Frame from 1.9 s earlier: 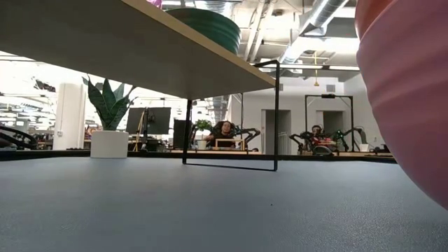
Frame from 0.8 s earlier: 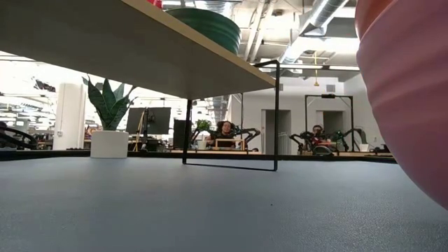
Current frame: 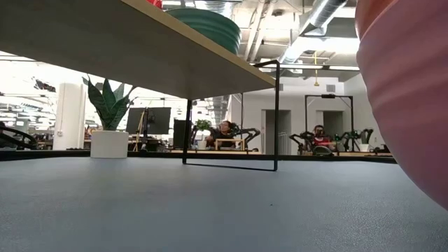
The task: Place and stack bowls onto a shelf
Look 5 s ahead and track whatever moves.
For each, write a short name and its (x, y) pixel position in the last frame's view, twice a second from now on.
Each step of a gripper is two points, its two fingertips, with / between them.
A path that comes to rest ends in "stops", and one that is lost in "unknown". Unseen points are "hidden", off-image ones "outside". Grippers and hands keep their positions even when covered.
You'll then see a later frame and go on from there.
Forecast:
pink bowl: (416, 98) (416, 98) (416, 98) (410, 103) (391, 114) (354, 126) (338, 135) stops
orange bowl: (406, 49) (406, 49) (406, 49) (400, 52) (382, 64) (352, 86) (337, 102) stops
blue-grey bowl: hidden hidden hidden hidden (366, 22) (348, 39) (352, 24) hidden (214, 1) (211, 12) (211, 17)
black robot gripper: outside outside outside outside outside outside outside outside (225, 7)/(234, 13) (227, 17)/(236, 25) (229, 22)/(238, 30)

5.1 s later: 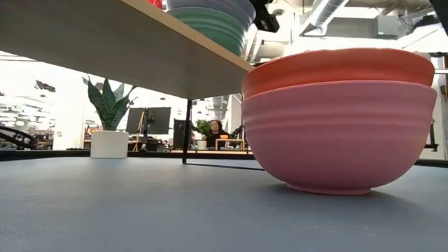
black robot gripper: (229, 22)/(238, 30) (225, 20)/(239, 29) (223, 16)/(238, 24) (221, 12)/(237, 18) (218, 8)/(237, 13) outside outside outside (438, 143)/(447, 143) (431, 127)/(440, 128) (426, 115)/(434, 116)

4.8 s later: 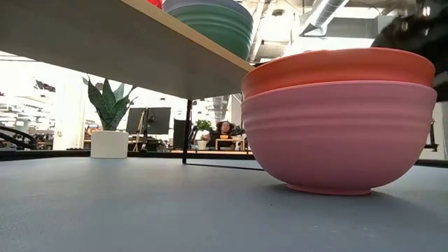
black robot gripper: (426, 115)/(434, 116) outside outside outside outside outside outside outside outside (435, 77)/(447, 74) outside

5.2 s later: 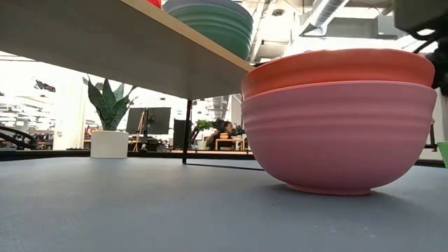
small lime green bowl: (445, 154) (445, 154) (442, 157) (435, 130) (430, 85) hidden hidden hidden hidden hidden hidden
black robot gripper: outside outside outside (435, 120)/(440, 122) (422, 78)/(430, 80) outside outside outside outside outside outside

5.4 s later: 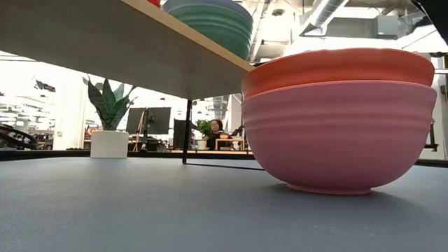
pink bowl: (338, 135) (338, 135) (338, 135) (338, 135) (338, 135) (345, 135) (359, 130) (366, 128) (365, 140) stops
orange bowl: (337, 104) (337, 104) (337, 104) (337, 104) (337, 104) (343, 95) (339, 55) (322, 15) hidden hidden hidden
blue-grey bowl: (207, 24) (218, 23) (211, 12) (205, 23) (205, 23) (205, 23) (205, 23) (205, 23) (206, 23) (210, 23) (213, 23)
teal ribbed bowl: (208, 33) (217, 33) (209, 27) (206, 32) (206, 32) (206, 32) (206, 32) (206, 32) (207, 32) (210, 33) (214, 33)
black robot gripper: outside (242, 21)/(255, 27) (298, 48)/(310, 56) (323, 36)/(334, 41) (349, 94)/(361, 97) (353, 104)/(361, 108) (346, 62)/(353, 67) (333, 24)/(341, 30) outside outside outside

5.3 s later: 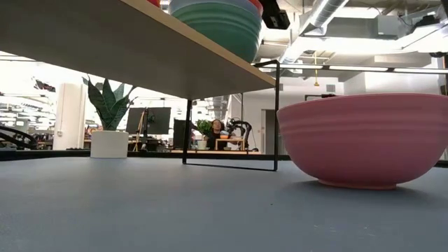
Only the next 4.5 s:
black robot gripper: (234, 20)/(244, 28) outside outside outside (296, 19)/(308, 27) (341, 73)/(351, 76) (373, 126)/(382, 128) (384, 137)/(391, 139) outside outside

